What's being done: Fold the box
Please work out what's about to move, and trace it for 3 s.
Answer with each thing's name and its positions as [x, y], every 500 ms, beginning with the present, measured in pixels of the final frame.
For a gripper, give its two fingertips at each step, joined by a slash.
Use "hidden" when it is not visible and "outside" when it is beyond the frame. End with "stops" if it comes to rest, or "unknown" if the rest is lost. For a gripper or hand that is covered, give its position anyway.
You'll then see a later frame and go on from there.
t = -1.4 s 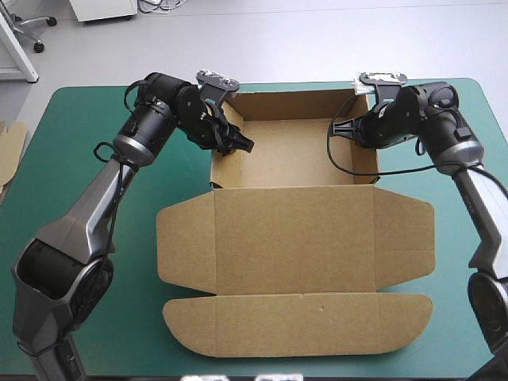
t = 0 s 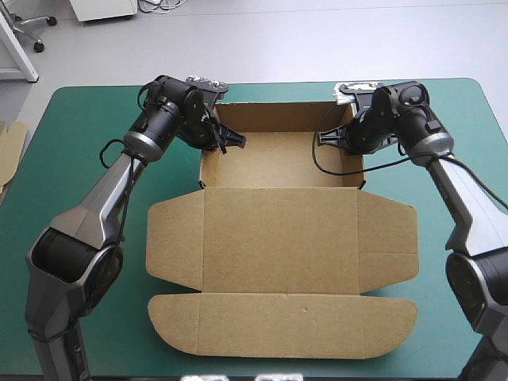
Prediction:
brown cardboard box: [282, 237] [280, 239] [278, 240] [275, 242] [272, 244] [272, 248] [273, 250]
left gripper: [211, 152]/[215, 152] [212, 157]/[216, 157] [214, 162]/[218, 162] [214, 164]/[218, 164] [214, 163]/[218, 163] [213, 158]/[217, 158] [212, 155]/[216, 155]
right gripper: [346, 152]/[350, 152] [340, 157]/[344, 157] [335, 162]/[339, 162] [333, 164]/[337, 164] [334, 167]/[338, 167] [338, 166]/[342, 166] [342, 162]/[346, 162]

